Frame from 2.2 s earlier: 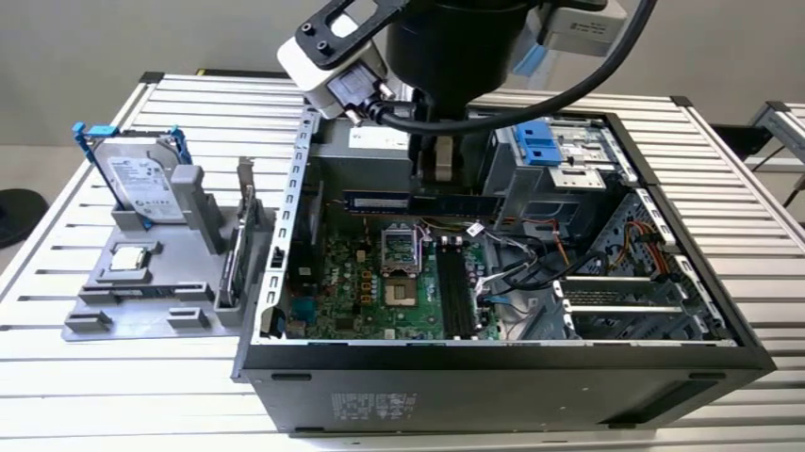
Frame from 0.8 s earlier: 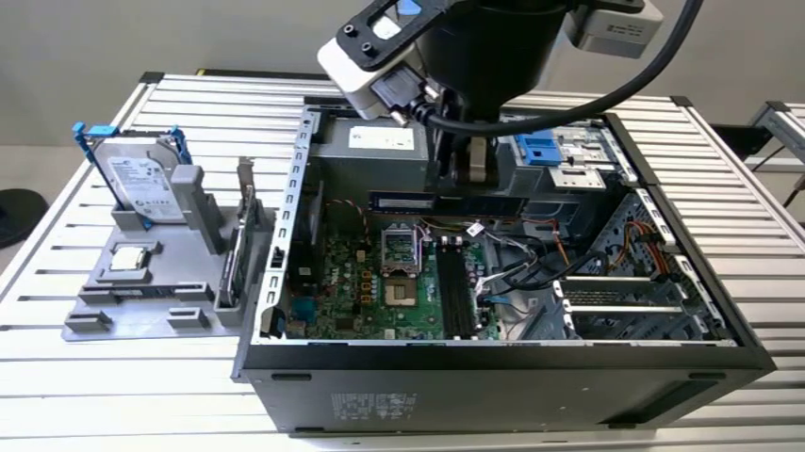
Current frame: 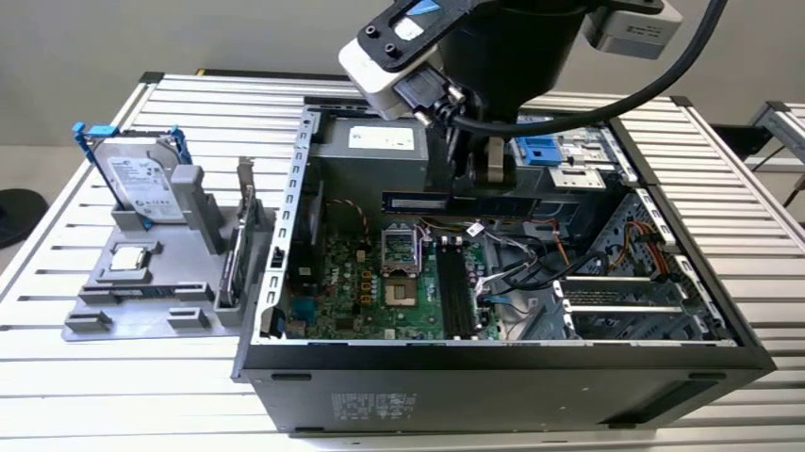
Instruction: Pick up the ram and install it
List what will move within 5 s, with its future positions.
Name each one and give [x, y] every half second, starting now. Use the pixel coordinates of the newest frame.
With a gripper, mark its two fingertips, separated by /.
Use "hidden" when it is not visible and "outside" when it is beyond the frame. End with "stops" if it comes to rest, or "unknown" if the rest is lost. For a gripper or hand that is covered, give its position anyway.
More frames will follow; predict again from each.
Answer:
blue RAM stick: [460, 206] [467, 206] [477, 206] [486, 206] [495, 206] [504, 206] [514, 206] [522, 206] stops
gripper: [455, 206]/[455, 206] [462, 207]/[462, 207] [472, 207]/[472, 207] [482, 207]/[482, 207] [491, 207]/[491, 207] [499, 207]/[499, 207] [508, 207]/[508, 207] [514, 207]/[514, 207] stops

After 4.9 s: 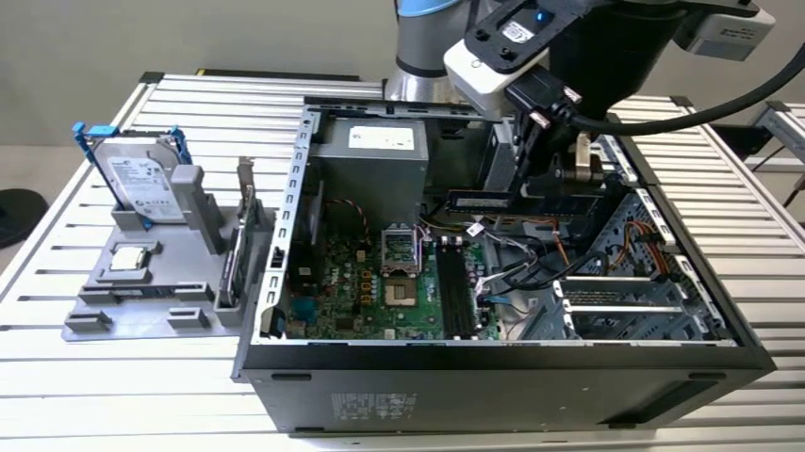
blue RAM stick: [525, 203] [521, 195] [518, 188] [516, 182] [514, 176] [511, 169] [509, 162] [507, 156] [504, 149] stops
gripper: [519, 205]/[519, 205] [516, 198]/[516, 198] [514, 190]/[514, 190] [512, 184]/[512, 184] [510, 177]/[510, 177] [507, 170]/[507, 170] [505, 163]/[505, 163] [503, 156]/[503, 156] [501, 149]/[501, 149] stops

